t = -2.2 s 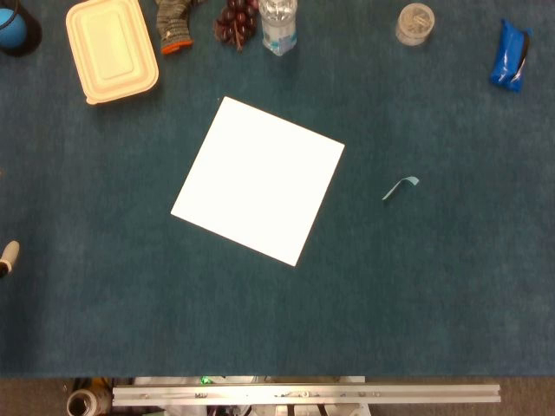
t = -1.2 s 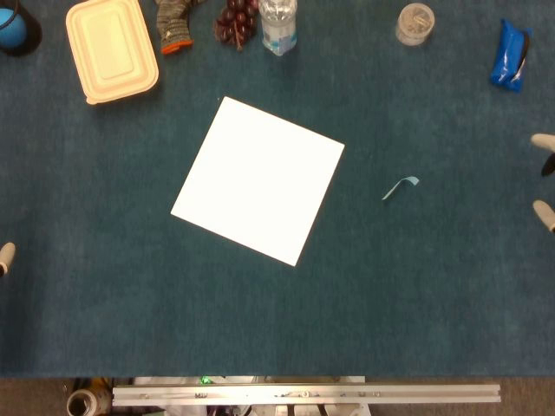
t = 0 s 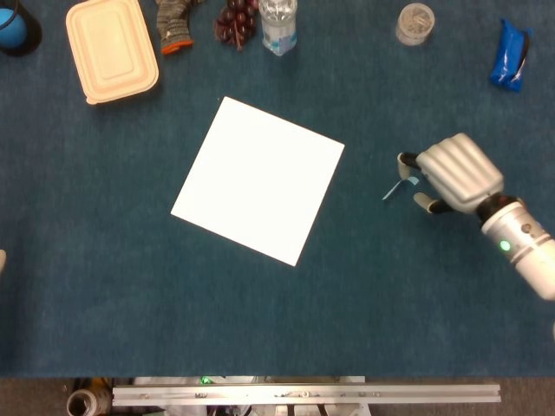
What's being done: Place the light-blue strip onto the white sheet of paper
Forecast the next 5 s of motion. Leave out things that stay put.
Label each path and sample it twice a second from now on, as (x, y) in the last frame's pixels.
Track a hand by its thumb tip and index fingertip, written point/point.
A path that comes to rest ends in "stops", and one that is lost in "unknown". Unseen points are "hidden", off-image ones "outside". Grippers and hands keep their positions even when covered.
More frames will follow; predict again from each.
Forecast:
light-blue strip: (401, 185) (401, 185) (401, 185) (400, 185) (392, 187) (357, 183) (310, 181) (281, 183) (277, 184) stops
left robot hand: (2, 252)/(0, 181) (0, 257)/(0, 185) outside outside outside outside outside outside outside (3, 252)/(0, 184) (20, 248)/(17, 183)
right robot hand: (416, 196)/(405, 177) (405, 202)/(395, 185) (395, 198)/(387, 185) (389, 195)/(387, 190) (382, 193)/(381, 189) (347, 186)/(347, 182) (299, 180)/(301, 175) (275, 178)/(272, 171) (284, 166)/(273, 131) (320, 145)/(307, 105) (380, 132)/(353, 124)

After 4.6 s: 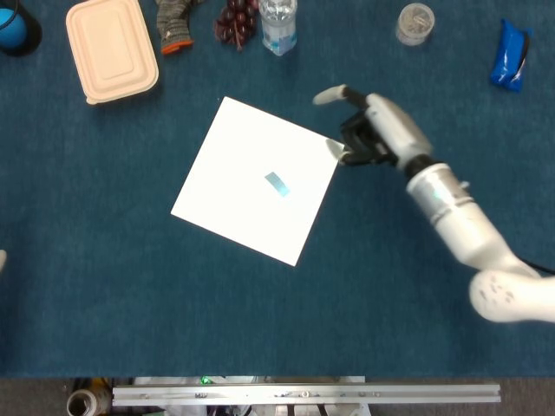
left robot hand: (3, 252)/(0, 184) (24, 247)/(22, 183) (83, 251)/(106, 192) (72, 244)/(85, 182) (15, 251)/(6, 186) (11, 254)/(2, 188) (9, 255)/(0, 188) (7, 254)/(0, 188) (5, 254)/(0, 187) stops
right robot hand: (328, 140)/(315, 101) (393, 130)/(362, 129) (417, 129)/(379, 105) (359, 172)/(327, 157) (331, 177)/(303, 169) (320, 189)/(293, 183) (314, 195)/(289, 190) (311, 197)/(287, 192) (310, 198)/(286, 193) (306, 194)/(282, 188) (306, 191)/(283, 186)

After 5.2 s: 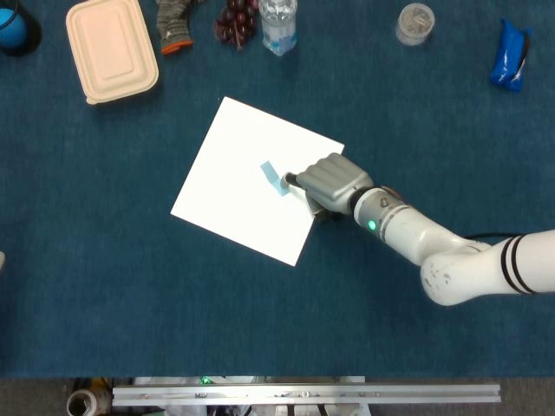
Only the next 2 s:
right robot hand: (307, 191)/(284, 186) (305, 196)/(282, 192) (330, 179)/(303, 164) (471, 174)/(472, 96) outside

